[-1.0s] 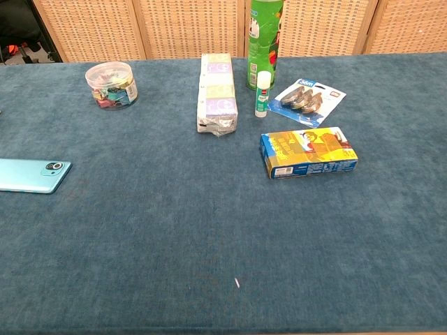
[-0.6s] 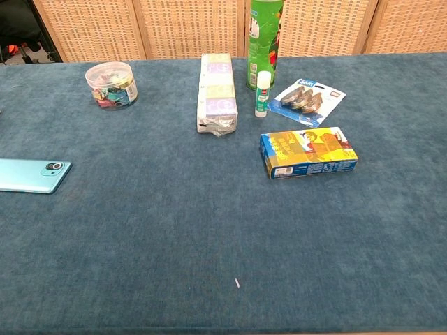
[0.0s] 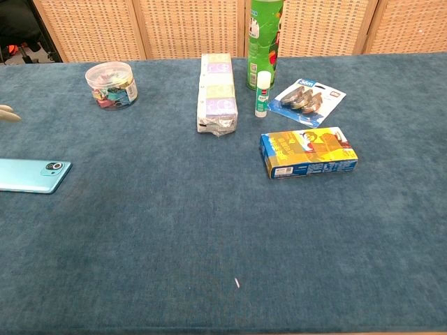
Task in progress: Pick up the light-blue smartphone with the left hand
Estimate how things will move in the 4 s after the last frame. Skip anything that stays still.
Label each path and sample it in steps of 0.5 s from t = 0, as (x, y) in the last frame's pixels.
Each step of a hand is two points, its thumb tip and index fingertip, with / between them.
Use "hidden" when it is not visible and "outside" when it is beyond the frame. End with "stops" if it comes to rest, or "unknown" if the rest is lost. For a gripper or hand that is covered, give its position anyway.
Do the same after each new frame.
light-blue smartphone: (23, 175) (23, 175) (23, 175) (24, 174) (24, 173) (23, 165) (23, 152) (40, 150) (41, 151)
left robot hand: (0, 171)/(21, 119) (3, 195)/(33, 143) (14, 191)/(40, 142) (18, 192)/(44, 148) (20, 192)/(45, 152) (15, 179)/(41, 154) (17, 147)/(44, 139) (26, 128)/(49, 102) (3, 101)/(17, 45)

